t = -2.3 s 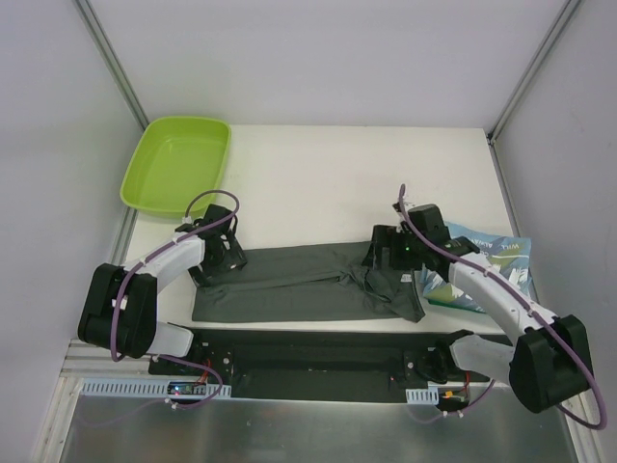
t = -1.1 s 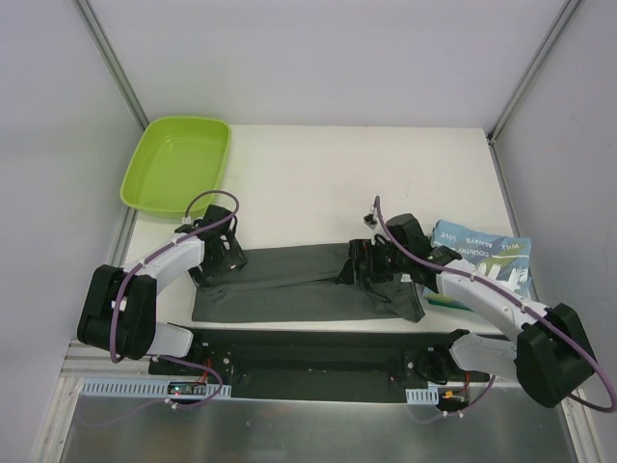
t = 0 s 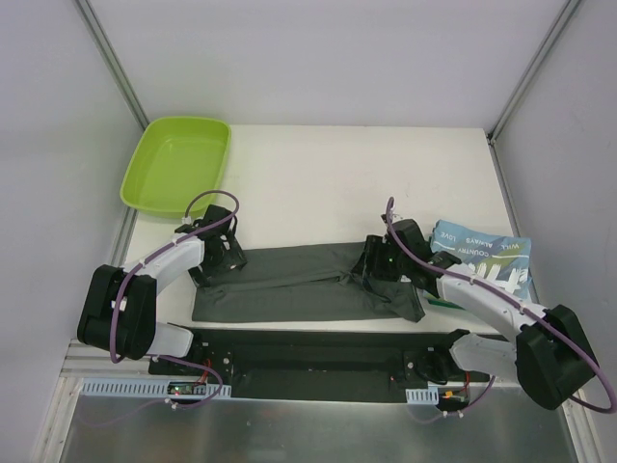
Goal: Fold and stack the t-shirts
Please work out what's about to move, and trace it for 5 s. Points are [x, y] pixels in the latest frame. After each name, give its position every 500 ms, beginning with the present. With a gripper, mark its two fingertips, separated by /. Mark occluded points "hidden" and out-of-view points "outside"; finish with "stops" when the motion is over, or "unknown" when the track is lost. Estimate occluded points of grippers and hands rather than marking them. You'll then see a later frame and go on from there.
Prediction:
dark grey t-shirt: [310, 283] [310, 283] [310, 283] [310, 283] [310, 283] [310, 283] [310, 283] [310, 281] [309, 280] [309, 272] [311, 254]
robot's right gripper: [353, 270]/[368, 272] [351, 277]/[364, 279] [348, 271]/[359, 273] [346, 283]/[355, 284] [343, 288]/[369, 280] [337, 271]/[364, 267] [327, 275]/[351, 270] [318, 279]/[342, 275] [332, 269]/[358, 264] [356, 288]/[383, 293] [358, 220]/[382, 227]

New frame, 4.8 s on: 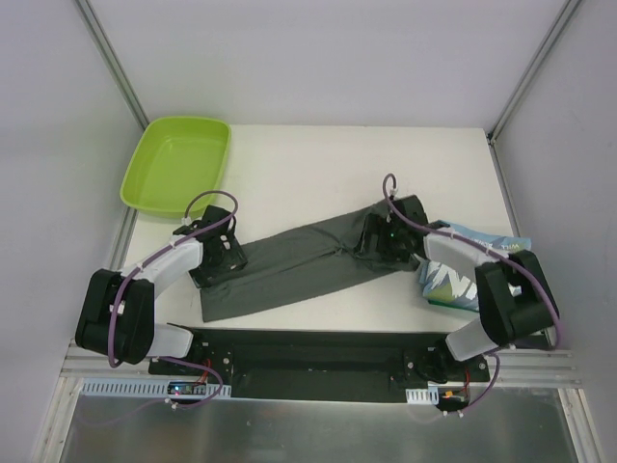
dark grey t-shirt: [309, 261] [313, 242] [319, 235] [321, 234] [321, 234] [321, 234] [321, 235] [323, 242] [326, 235] [329, 227] [331, 224]
robot's left gripper: [209, 282]/[239, 267] [245, 294]/[274, 279] [293, 301]/[325, 292] [269, 282]/[301, 273] [239, 300]/[270, 290] [250, 298]/[260, 295] [255, 297]/[255, 296] [247, 295]/[248, 295] [263, 249]/[264, 249] [288, 210]/[288, 210] [292, 202]/[293, 202]
robot's right gripper: [357, 251]/[383, 258] [354, 191]/[376, 198] [345, 173]/[366, 176] [358, 160]/[385, 158] [309, 323]/[325, 296] [299, 335]/[308, 311] [308, 325]/[310, 320] [301, 336]/[301, 336] [322, 292]/[322, 292] [348, 248]/[348, 248] [352, 234]/[352, 234]

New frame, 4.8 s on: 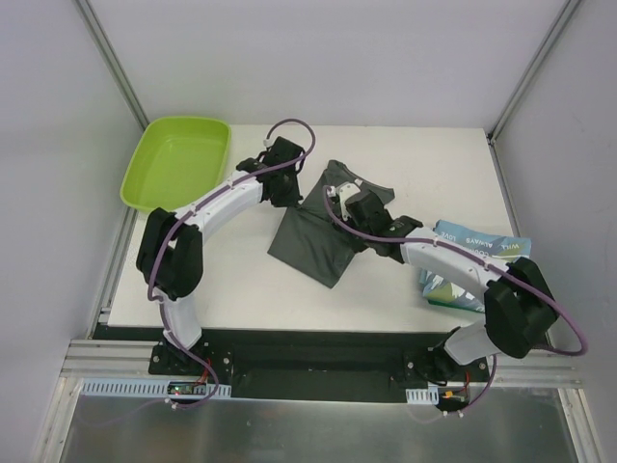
robot's left gripper: [292, 203]/[293, 202] [294, 203]/[295, 203] [264, 198]/[296, 195] [224, 263]/[256, 254] [222, 264]/[253, 253] [224, 267]/[256, 256] [223, 266]/[255, 255] [226, 267]/[257, 256] [252, 250]/[277, 240] [273, 242]/[282, 238] [277, 240]/[277, 240]
robot's right gripper: [352, 238]/[352, 238] [353, 232]/[353, 232] [346, 230]/[374, 216] [301, 255]/[322, 239] [318, 220]/[342, 208] [311, 219]/[334, 209] [289, 245]/[309, 233] [313, 185]/[337, 173] [323, 238]/[348, 222] [310, 282]/[328, 263] [319, 277]/[321, 274]

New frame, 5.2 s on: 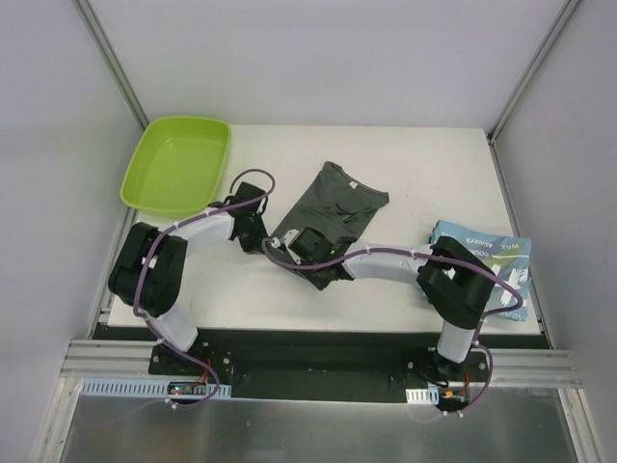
dark grey t-shirt: [326, 223] [302, 252] [301, 256] [304, 252] [307, 248] [309, 245] [310, 249] [310, 253] [311, 266] stops
robot's left gripper: [267, 250]/[267, 250] [241, 254]/[241, 253] [253, 235]/[253, 234] [282, 210]/[282, 210] [296, 207]/[296, 206] [281, 203]/[310, 195] [287, 219]/[315, 212] [280, 253]/[307, 242] [280, 268]/[309, 259] [272, 259]/[302, 250] [266, 239]/[296, 232]
robot's right gripper: [317, 281]/[317, 281] [288, 305]/[288, 305] [311, 282]/[311, 282] [339, 255]/[339, 255] [351, 246]/[351, 246] [350, 242]/[364, 240] [315, 250]/[335, 245] [321, 246]/[343, 246] [337, 227]/[361, 220] [345, 247]/[370, 242] [346, 249]/[374, 245]

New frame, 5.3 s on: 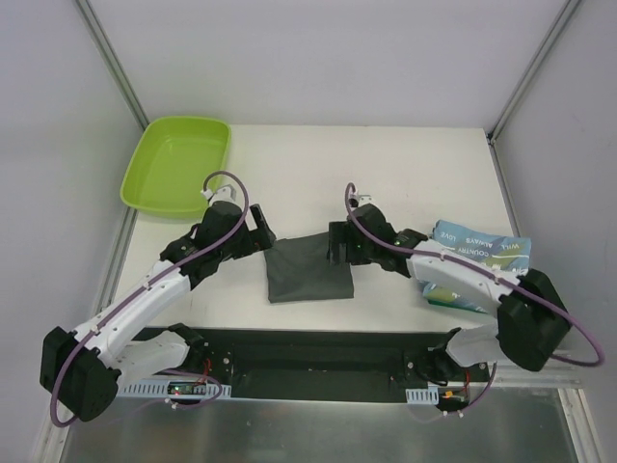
dark grey t-shirt: [311, 269] [311, 269] [316, 269] [338, 265] [378, 259] [413, 254] [440, 251] [452, 255] [459, 266] [466, 271] [470, 274]
robot's left gripper: [243, 245]/[274, 236] [232, 262]/[264, 253] [224, 262]/[256, 251] [220, 261]/[251, 249] [217, 260]/[249, 248] [215, 261]/[246, 249] [214, 261]/[245, 249] [211, 262]/[243, 248] stops
robot's right gripper: [329, 256]/[360, 254] [324, 271]/[350, 270] [328, 272]/[330, 272] [362, 257]/[362, 257] [416, 244]/[416, 244] [437, 238]/[437, 238] [457, 235]/[457, 235] [471, 246]/[471, 246] [489, 262]/[489, 262] [502, 267]/[506, 268] [493, 265]/[532, 278]

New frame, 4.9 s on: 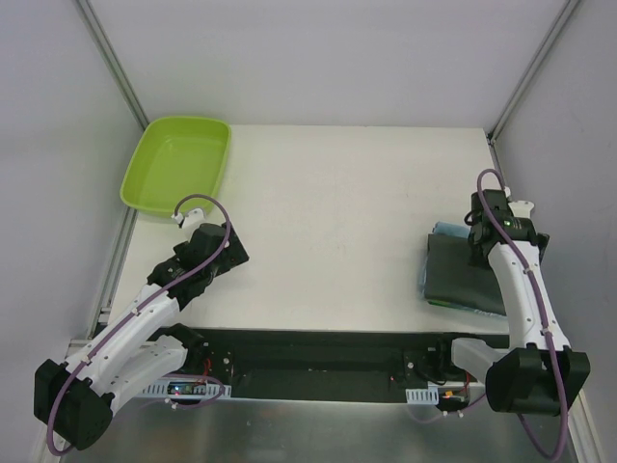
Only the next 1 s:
robot's left gripper: [209, 263]/[241, 249] [212, 264]/[244, 251] [207, 250]/[238, 238]
robot's right gripper: [494, 268]/[533, 279] [445, 233]/[479, 247] [399, 225]/[421, 227]

